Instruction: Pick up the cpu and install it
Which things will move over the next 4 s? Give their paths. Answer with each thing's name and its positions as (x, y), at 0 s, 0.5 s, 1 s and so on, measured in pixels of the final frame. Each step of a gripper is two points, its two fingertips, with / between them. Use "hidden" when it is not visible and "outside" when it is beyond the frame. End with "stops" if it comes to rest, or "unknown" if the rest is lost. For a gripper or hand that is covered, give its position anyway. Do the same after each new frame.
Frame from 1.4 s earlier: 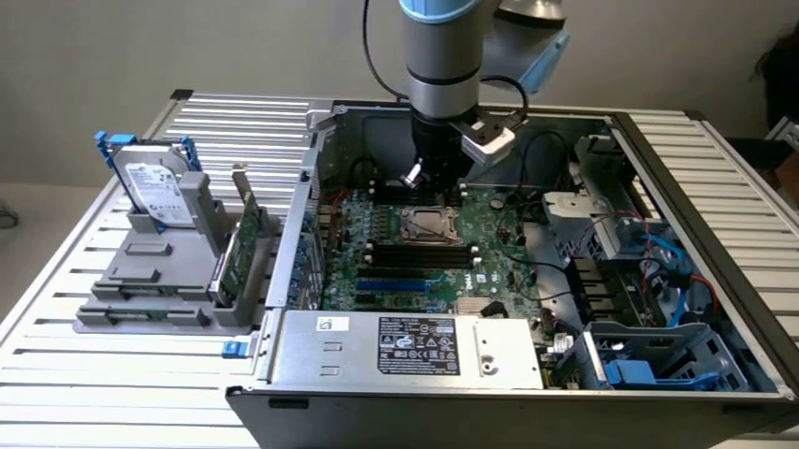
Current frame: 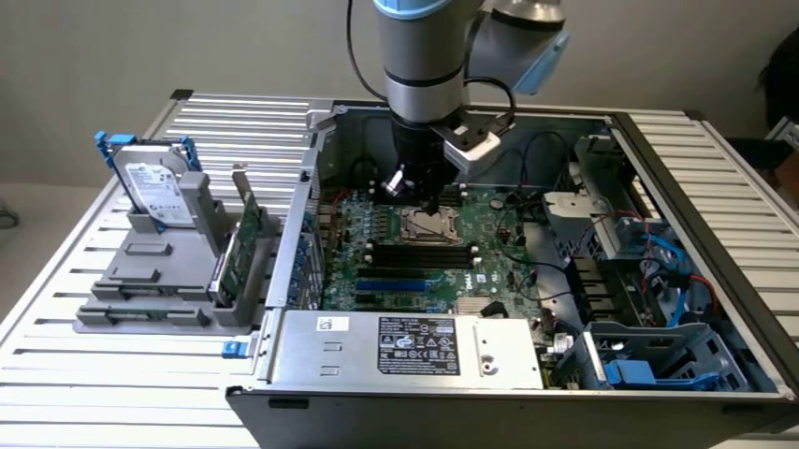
gripper: (430, 210)/(430, 210) (419, 220)/(420, 220) (413, 222)/(414, 222) (413, 222)/(413, 222) (411, 222)/(411, 222) (408, 223)/(408, 222) (404, 224)/(405, 224) stops

